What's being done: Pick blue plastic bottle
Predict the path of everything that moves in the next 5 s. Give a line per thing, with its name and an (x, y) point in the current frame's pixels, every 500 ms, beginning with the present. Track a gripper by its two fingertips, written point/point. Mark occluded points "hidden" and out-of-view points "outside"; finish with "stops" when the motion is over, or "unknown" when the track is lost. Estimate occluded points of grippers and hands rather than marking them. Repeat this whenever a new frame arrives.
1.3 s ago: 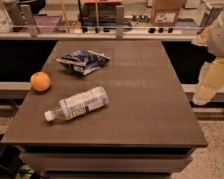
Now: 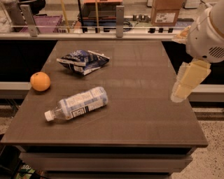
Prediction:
robot gripper: (176, 100)/(173, 40) (161, 99)/(155, 40) (150, 98)/(140, 40) (140, 98)/(130, 42) (135, 98)/(124, 42) (126, 99)/(113, 45) (118, 101)/(102, 49) (109, 105)/(93, 54) (102, 108)/(86, 59) (96, 114)/(81, 68) (90, 115)/(79, 85)

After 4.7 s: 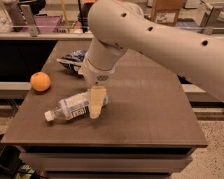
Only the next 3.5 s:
clear plastic bottle with blue label: (79, 104) (78, 103) (77, 102) (76, 102) (78, 96) (83, 88) (88, 81) (84, 67)
robot gripper: (94, 117)/(79, 73) (89, 113)/(79, 87) (87, 110)/(80, 89) (86, 110)/(79, 89) (90, 104)/(81, 84) (96, 97)/(86, 76) (103, 90)/(91, 69) (100, 77)/(89, 53)

